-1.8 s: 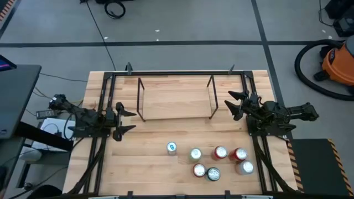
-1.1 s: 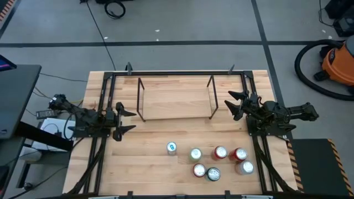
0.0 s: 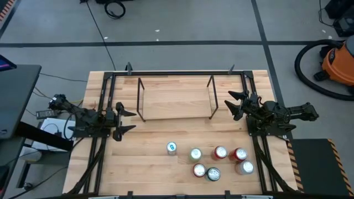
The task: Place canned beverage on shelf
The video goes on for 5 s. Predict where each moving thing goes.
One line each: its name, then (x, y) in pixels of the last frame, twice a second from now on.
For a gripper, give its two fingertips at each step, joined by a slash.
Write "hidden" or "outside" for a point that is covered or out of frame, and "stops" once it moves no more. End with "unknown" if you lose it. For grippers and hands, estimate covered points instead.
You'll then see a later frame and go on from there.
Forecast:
robot's left gripper: (137, 115)/(136, 127) (136, 115)/(135, 126) (135, 112)/(133, 123) (136, 108)/(135, 119) (142, 113)/(142, 124) (144, 109)/(144, 120) (143, 108)/(144, 119) (144, 111)/(144, 122) stops
robot's right gripper: (224, 100)/(228, 91) (224, 100)/(228, 91) (227, 98)/(230, 89) (231, 98)/(230, 90) (212, 116)/(213, 105) (199, 137)/(201, 123) (211, 152)/(214, 138) (217, 157)/(224, 144) (218, 159)/(226, 147) (217, 158)/(225, 148) (214, 148)/(222, 139)

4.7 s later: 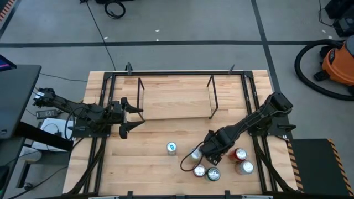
red soda can: hidden hidden hidden hidden (189, 96) (193, 92) (194, 90) (194, 90) hidden (194, 90) (194, 90)
robot's left gripper: (144, 111)/(144, 122) (144, 111)/(144, 122) (144, 110)/(144, 122) (144, 106)/(145, 117) (144, 106)/(145, 117) (144, 106)/(145, 117) (144, 107)/(145, 118) (144, 107)/(145, 118) (144, 109)/(145, 120) (146, 127)/(143, 138) (157, 141)/(154, 154)
robot's right gripper: (216, 155)/(223, 146) (212, 143)/(219, 135) (199, 129)/(207, 121) (191, 116)/(199, 107) (186, 100)/(194, 93) (190, 92)/(199, 87) (188, 90)/(199, 84) (185, 86)/(195, 80) (181, 118)/(188, 106) (187, 136)/(190, 122) (189, 140)/(192, 125)

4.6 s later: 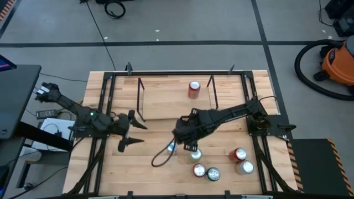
slim silver can: (171, 149) (171, 149) (171, 149) (171, 149) (171, 149) (172, 154) (173, 158) stops
robot's left gripper: (148, 129)/(144, 142) (159, 142)/(156, 155) (159, 146)/(160, 158) (167, 145)/(170, 158) (171, 144)/(174, 155) (173, 151)/(172, 160) (174, 156)/(170, 165) (171, 150)/(168, 163) (169, 150)/(168, 165) (173, 146)/(176, 161) (177, 149)/(180, 163)
robot's right gripper: (188, 138)/(191, 124) (189, 141)/(192, 126) (196, 140)/(200, 126) (196, 139)/(200, 125) (195, 141)/(198, 127) (186, 151)/(187, 136) (182, 149)/(183, 134) (186, 146)/(188, 131) (194, 138)/(196, 124) stops

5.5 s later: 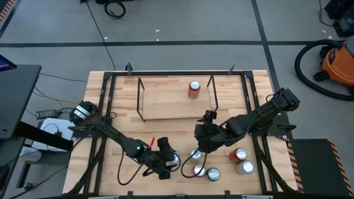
slim silver can: (174, 160) (174, 164) (174, 157) (175, 152) (175, 152) (175, 152) (175, 152) (175, 152) (175, 149) (175, 147) (176, 146)
robot's left gripper: (177, 153)/(177, 165) (178, 159)/(174, 169) (181, 149)/(176, 160) (178, 145)/(173, 158) (172, 142)/(172, 156) (167, 145)/(171, 159) (167, 148)/(172, 161) (170, 146)/(175, 158) (171, 146)/(175, 156) (165, 142)/(169, 151) (171, 145)/(176, 155)

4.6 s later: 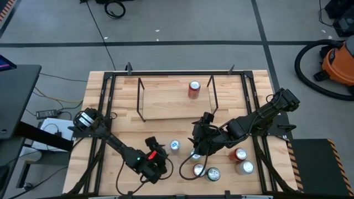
robot's left gripper: (166, 145)/(169, 154) (172, 142)/(176, 154) (170, 139)/(174, 150) (169, 145)/(171, 157) (165, 144)/(167, 156) (168, 139)/(169, 153) (180, 132)/(181, 145) (183, 136)/(184, 149) (182, 134)/(183, 147) (179, 134)/(181, 149) (178, 134)/(179, 148)
robot's right gripper: (188, 138)/(193, 124) (188, 138)/(192, 124) (188, 138)/(192, 124) (188, 138)/(192, 124) (189, 139)/(193, 124) (194, 134)/(198, 120) (201, 117)/(209, 103) (203, 118)/(211, 104) (202, 119)/(210, 104) (202, 120)/(209, 105) (200, 120)/(207, 106)

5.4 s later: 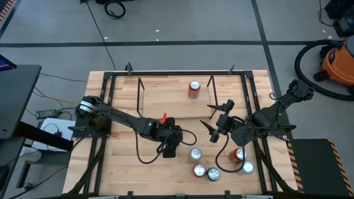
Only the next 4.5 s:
slim silver can: hidden (175, 132) (175, 107) (178, 88) (179, 85) (181, 87) (186, 89) stops
robot's left gripper: (178, 133)/(178, 143) (177, 122)/(177, 132) (178, 99)/(177, 109) (178, 80)/(178, 88) (181, 77)/(180, 85) (183, 78)/(182, 86) (188, 81)/(187, 89) stops

